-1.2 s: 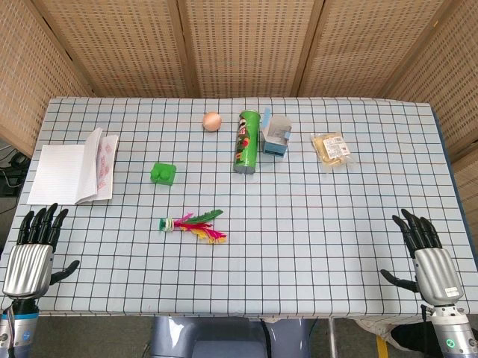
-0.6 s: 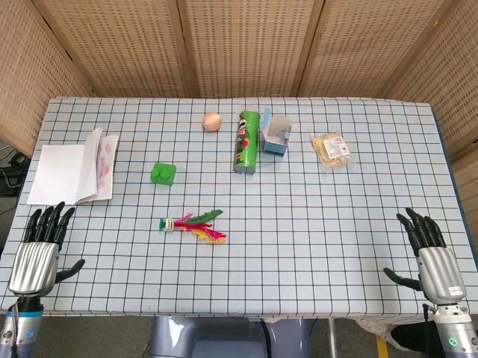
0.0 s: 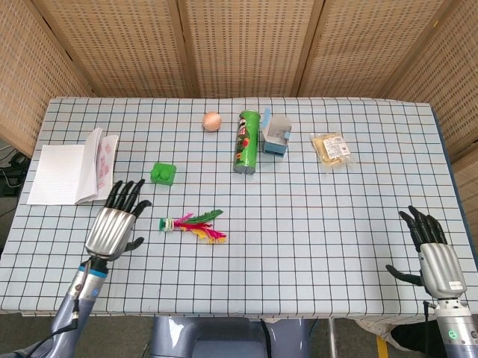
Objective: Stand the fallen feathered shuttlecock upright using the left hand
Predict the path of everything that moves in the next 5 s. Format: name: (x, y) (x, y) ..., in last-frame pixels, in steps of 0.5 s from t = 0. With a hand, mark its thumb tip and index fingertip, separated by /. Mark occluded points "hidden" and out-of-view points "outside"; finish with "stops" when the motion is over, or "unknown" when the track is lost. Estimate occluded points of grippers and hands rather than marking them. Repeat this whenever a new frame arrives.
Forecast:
colorful feathered shuttlecock: (193, 226) (193, 226) (193, 226) (193, 226) (193, 226) (193, 226) (193, 227) (192, 225) (190, 219) (183, 216) (178, 213)
left robot hand: (143, 239)/(151, 204) (188, 239)/(198, 213) (202, 239)/(211, 218) (200, 236)/(208, 219) (200, 234)/(206, 221) (200, 233)/(204, 223) (198, 232)/(202, 223) (196, 229)/(200, 220) (192, 225)/(200, 211) (177, 221)/(184, 204) (171, 219)/(178, 201)

